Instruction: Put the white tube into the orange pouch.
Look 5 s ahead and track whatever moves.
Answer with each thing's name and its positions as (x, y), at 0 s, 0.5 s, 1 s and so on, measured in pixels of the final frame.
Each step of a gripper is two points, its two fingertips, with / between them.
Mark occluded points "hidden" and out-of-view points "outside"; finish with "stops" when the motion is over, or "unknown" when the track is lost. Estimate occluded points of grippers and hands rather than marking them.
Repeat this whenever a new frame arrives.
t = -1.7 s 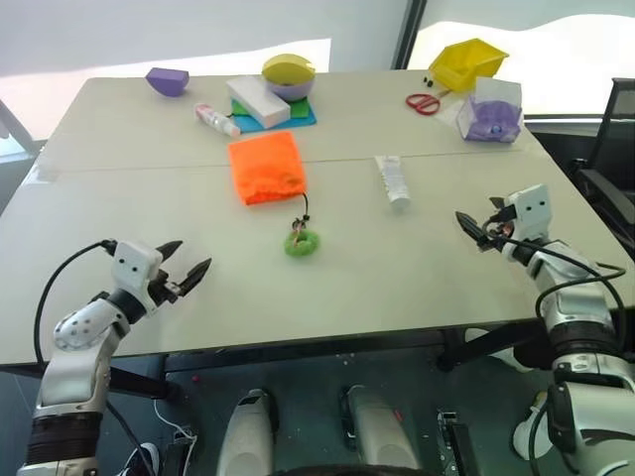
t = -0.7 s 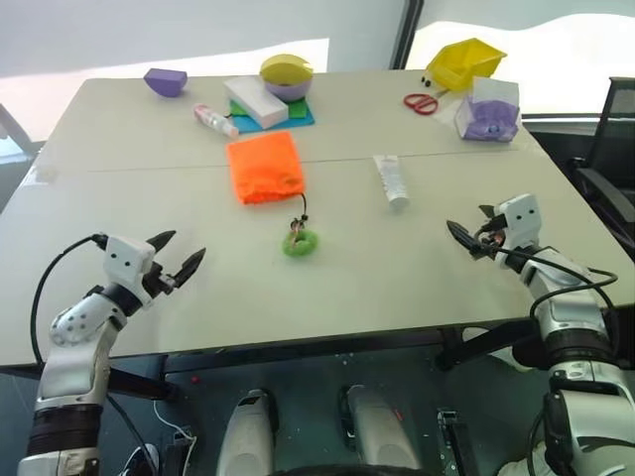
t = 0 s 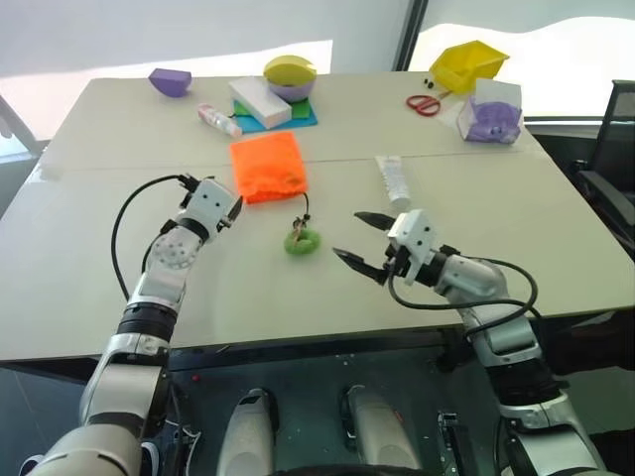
orange drawstring pouch: (269, 168) (273, 166) (276, 166) (274, 166) (267, 170) (249, 188) (240, 196) stops
white tube: (394, 181) (398, 182) (401, 182) (400, 182) (398, 181) (398, 182) (399, 182) (398, 182) (397, 181) (392, 183) (337, 215)
left gripper: (214, 178)/(242, 195) (233, 181)/(258, 198) (248, 186)/(267, 199) (251, 194)/(256, 197) (243, 198)/(247, 201) (227, 218)/(231, 221) (227, 230)/(231, 233) (239, 227)/(243, 230) (240, 227)/(243, 230) (235, 230)/(239, 233) (228, 230)/(232, 233)
right gripper: (332, 248)/(354, 214) (329, 247)/(351, 214) (326, 247)/(349, 213) (325, 247)/(347, 213) (314, 253)/(334, 218) (318, 253)/(339, 219) (346, 224)/(368, 198) (390, 187)/(411, 176) (390, 201)/(409, 193) (383, 206)/(403, 198) (344, 244)/(365, 229)

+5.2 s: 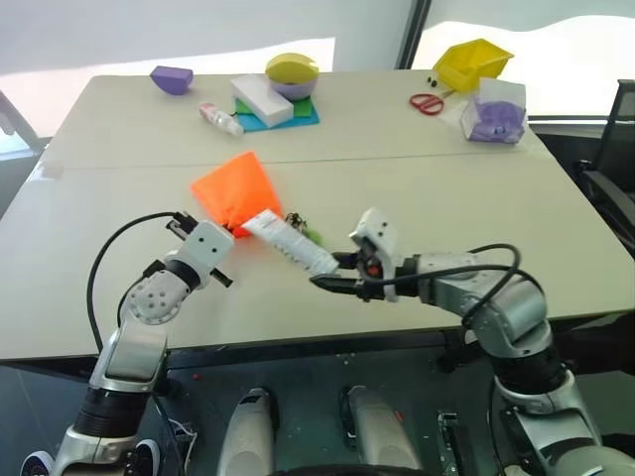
orange drawstring pouch: (237, 194) (233, 194) (232, 193) (231, 192) (224, 192) (221, 193) (220, 194) (223, 197) (225, 199) stops
white tube: (292, 244) (281, 262) (272, 249) (252, 232) hidden hidden hidden hidden (227, 216) stops
green fuzzy ring: (305, 242) (302, 243) (300, 242) hidden (294, 228) hidden hidden hidden (290, 235) (290, 235) (299, 240)
left gripper: (225, 227)/(229, 230) (224, 227)/(228, 230) (224, 225)/(228, 228) (227, 227)/(231, 230) (230, 227)/(234, 230) (231, 230)/(235, 233) (230, 232)/(234, 235) (229, 235)/(233, 238) (228, 238)/(232, 241) (226, 240)/(230, 243) (224, 243)/(228, 246)
right gripper: (310, 280)/(329, 256) (297, 296)/(314, 271) (281, 278)/(301, 259) (260, 259)/(280, 242) (239, 249)/(256, 232) (233, 245)/(247, 226) (236, 246)/(251, 221) (250, 251)/(265, 222) (263, 256)/(280, 222) (271, 257)/(287, 226) (291, 252)/(299, 239)

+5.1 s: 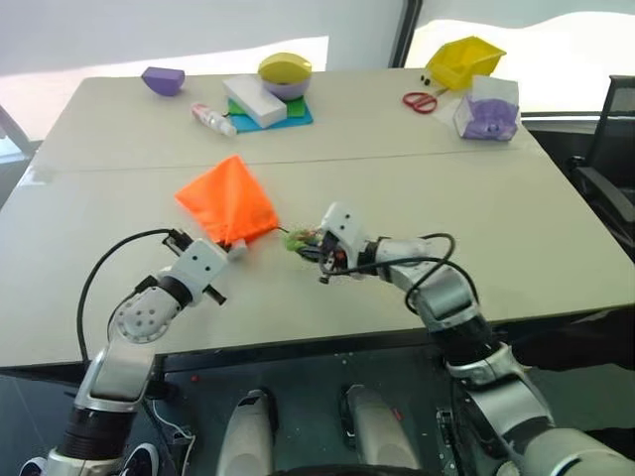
orange drawstring pouch: (228, 202) (226, 212) (228, 210) (234, 212) (231, 213) (230, 212) (231, 211) (231, 211) (230, 211) (230, 214) (232, 218)
green fuzzy ring: (302, 241) (320, 250) (328, 249) (322, 249) (319, 246) (319, 240) (319, 239) (319, 236) (358, 210) (356, 212) (312, 247)
left gripper: (223, 244)/(227, 247) (223, 264)/(227, 267) (230, 249)/(244, 258) (233, 205)/(248, 227) (297, 217)/(298, 236) (306, 231)/(306, 250) (309, 232)/(307, 244) (309, 234)/(308, 239) (277, 231)/(276, 237) (262, 227)/(262, 237) (258, 217)/(261, 238)
right gripper: (296, 251)/(302, 242) (317, 259)/(323, 249) (326, 259)/(332, 248) (320, 259)/(326, 249) (318, 253)/(324, 244) (317, 249)/(323, 241) (317, 248)/(323, 240) (317, 245)/(323, 237) (369, 216)/(374, 208) (385, 210)/(392, 198) (373, 227)/(386, 206)

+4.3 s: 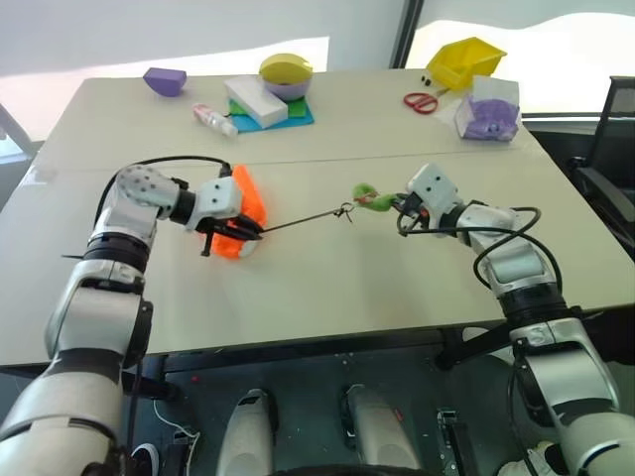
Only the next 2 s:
white tube: (234, 218) (234, 223) (234, 228) stops
green fuzzy ring: (373, 198) (329, 233) (286, 268) (251, 296) (251, 296)
left gripper: (264, 231)/(262, 237) (260, 221)/(262, 237) (255, 211)/(261, 238) (235, 196)/(246, 232) (177, 206)/(206, 226)
right gripper: (390, 203)/(395, 195) (378, 220)/(389, 203) (366, 237)/(382, 211) (357, 262)/(375, 227) (364, 278)/(382, 240)

